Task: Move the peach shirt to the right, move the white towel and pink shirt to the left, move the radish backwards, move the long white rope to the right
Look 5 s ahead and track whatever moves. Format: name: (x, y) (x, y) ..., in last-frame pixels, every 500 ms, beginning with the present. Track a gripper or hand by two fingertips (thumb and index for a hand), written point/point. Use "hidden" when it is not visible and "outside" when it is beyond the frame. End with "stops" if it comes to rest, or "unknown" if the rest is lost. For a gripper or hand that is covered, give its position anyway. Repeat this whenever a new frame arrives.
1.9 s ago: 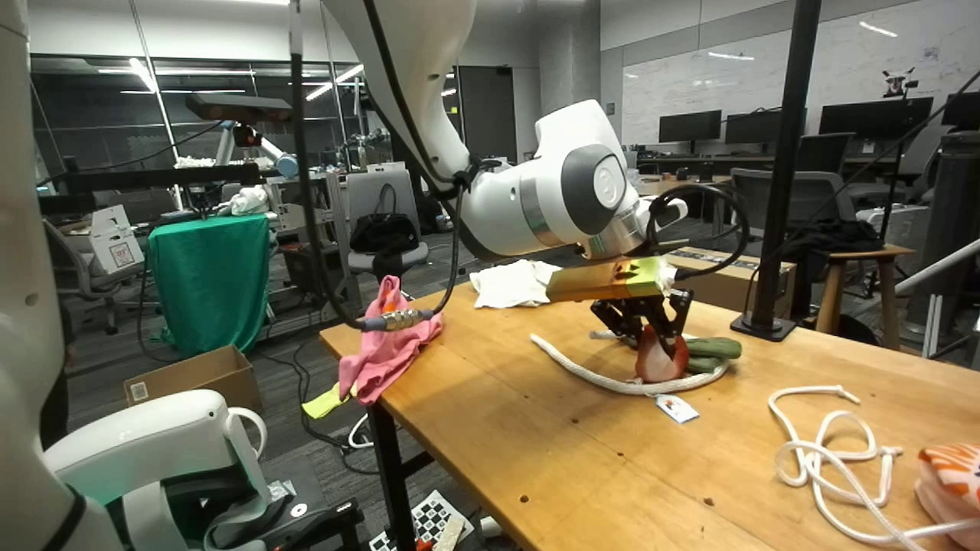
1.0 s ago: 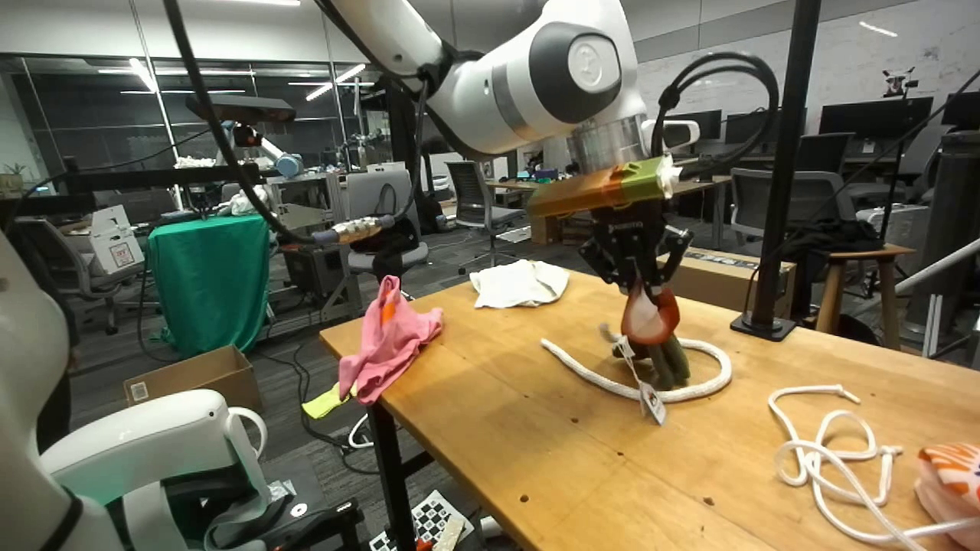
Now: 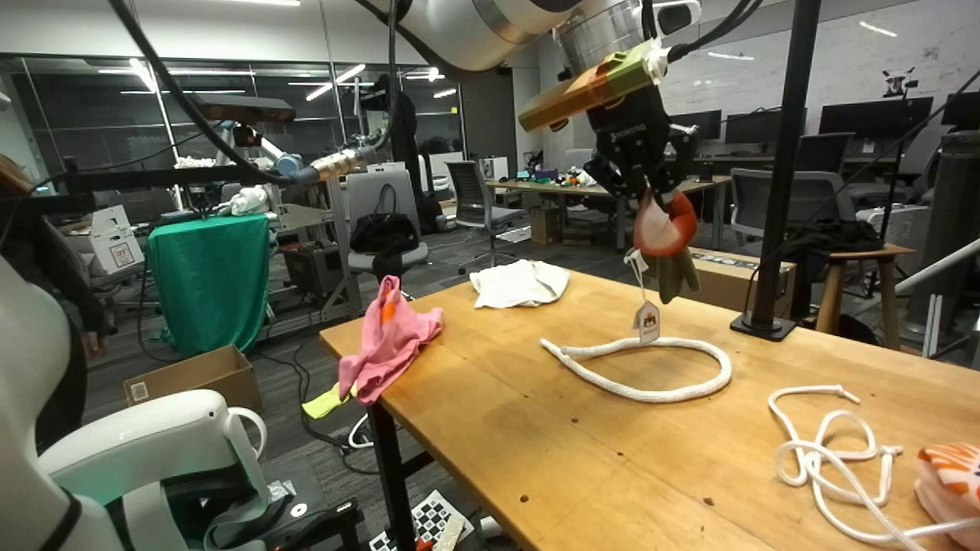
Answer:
red plush radish with green leaves: (666, 239) (636, 221) (591, 230) (599, 245) (626, 257) (633, 275) (639, 291) stops
human hand with controller on the right: outside (50, 108)/(76, 115) (113, 138)/(135, 144) (132, 166)/(152, 170) (128, 189)/(146, 194) (133, 195)/(149, 200) (136, 199)/(152, 205) outside outside outside outside
gripper: (669, 221)/(657, 223) (637, 205)/(627, 207) (593, 216)/(585, 218) (598, 236)/(590, 237) (627, 248)/(620, 249) (646, 272)/(639, 272) (653, 286)/(630, 290) (665, 280)/(622, 287) (700, 262)/(651, 270) (761, 278)/(700, 284) (814, 356)/(740, 343)

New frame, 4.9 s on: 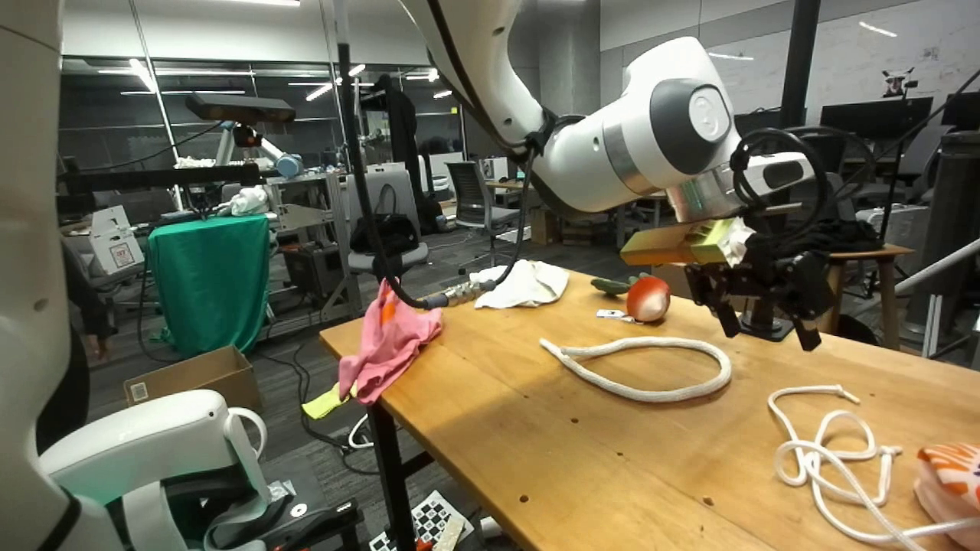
long thin white rope: (842, 467) (842, 467) (841, 468) (839, 473) (843, 470) (847, 466) (847, 451) (847, 437) (836, 413) (759, 331) (764, 277)
gripper: (810, 344)/(736, 334) (825, 420)/(751, 386) (817, 451)/(751, 403) (813, 498)/(757, 437) (817, 509)/(768, 445) (802, 479)/(777, 448) (752, 432)/(748, 427) (734, 355)/(729, 352) (732, 248)/(726, 246) (732, 122)/(727, 121) outside

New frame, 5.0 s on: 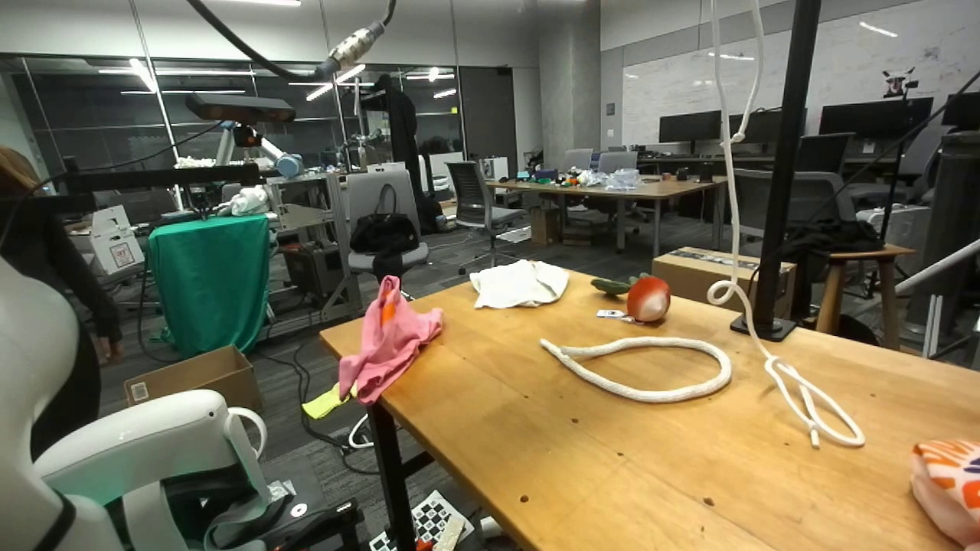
long thin white rope: (764, 277) (775, 280) (821, 297) (825, 297) (847, 292) (858, 335) (862, 344) (857, 359) (849, 377) (838, 393) (835, 393)
human hand on the left: (122, 352)/(116, 363) (122, 354)/(116, 364) (119, 357)/(113, 367) (118, 359)/(112, 370) (134, 358)/(129, 372) (168, 360)/(163, 373) (179, 361)/(173, 373) (183, 362)/(177, 374) (183, 362)/(177, 375) (184, 363)/(178, 375) (176, 364)/(170, 376)
gripper: outside outside (923, 53)/(914, 55) (937, 51)/(928, 53) (952, 17)/(943, 20) outside (951, 134)/(942, 135) (888, 186)/(880, 186) (879, 183)/(871, 182) (902, 188)/(859, 185) (949, 175)/(852, 170)

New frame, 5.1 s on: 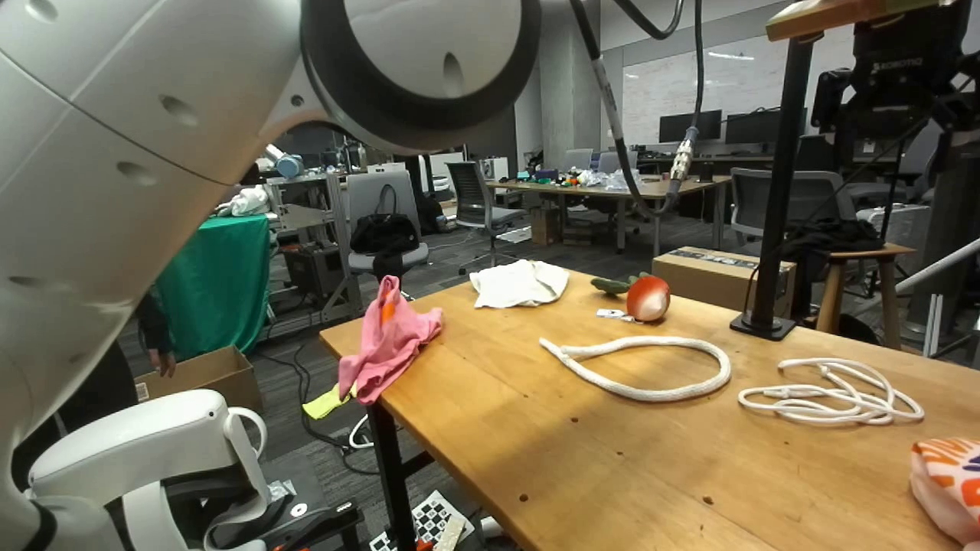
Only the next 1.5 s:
human hand on the left: (175, 364)/(168, 376) (127, 364)/(121, 376) outside outside
gripper: (949, 172)/(851, 168) (911, 154)/(809, 152) (863, 142)/(765, 142) (840, 141)/(749, 140)

